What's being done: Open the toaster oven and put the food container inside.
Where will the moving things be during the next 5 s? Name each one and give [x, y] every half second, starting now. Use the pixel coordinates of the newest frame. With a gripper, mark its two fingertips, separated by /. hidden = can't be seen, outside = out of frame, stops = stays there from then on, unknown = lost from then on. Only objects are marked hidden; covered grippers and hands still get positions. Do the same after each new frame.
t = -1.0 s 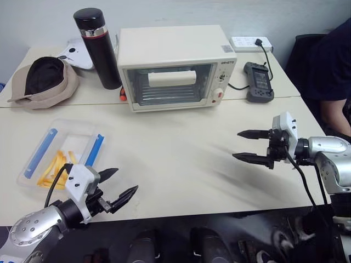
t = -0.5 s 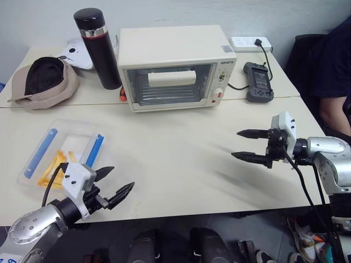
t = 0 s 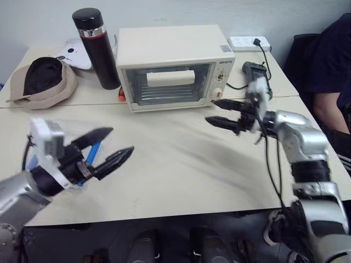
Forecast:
glass toaster oven door with white handle: [168, 85] [167, 92] [167, 102] [169, 113] [170, 124] [172, 127] stops
clear food container with blue clips and fries: [60, 155] [59, 157] [58, 157] [58, 157] [58, 157] [60, 155] [62, 154] [61, 154] [62, 156] [72, 158] [92, 140]
left gripper: [114, 128]/[134, 147] [106, 100]/[127, 119] [103, 81]/[122, 98] [123, 105]/[135, 115] [143, 128]/[147, 132] [112, 152]/[123, 155] [51, 183]/[79, 187] [42, 183]/[50, 181] [47, 179]/[49, 175] [42, 176]/[44, 173] [60, 146]/[63, 144]
right gripper: [213, 102]/[205, 119] [196, 100]/[188, 117] [186, 107]/[180, 127] [206, 112]/[200, 135] [226, 117]/[220, 142] [215, 113]/[214, 140] [191, 113]/[198, 140] [184, 114]/[193, 141] [187, 116]/[194, 143] [194, 116]/[198, 143] [211, 118]/[211, 142]

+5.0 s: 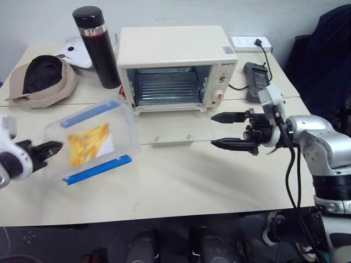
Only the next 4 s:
clear food container with blue clips and fries: [92, 140] [167, 117] [175, 110] [174, 115] [177, 115] [174, 99] [173, 89] [169, 83] [166, 83]
left gripper: [60, 146]/[63, 144] [137, 122]/[138, 119] [151, 112]/[153, 110] [138, 94]/[141, 88] [154, 142]/[155, 141] [172, 124]/[173, 122] [158, 110]/[159, 108] [160, 99]/[161, 96] [129, 111]/[139, 128]
right gripper: [211, 118]/[211, 142] [230, 120]/[222, 141] [237, 122]/[227, 144] [235, 124]/[226, 144] [206, 141]/[205, 143] [192, 114]/[191, 116] [188, 109]/[187, 111] [183, 94]/[182, 96] [208, 133]/[208, 135]

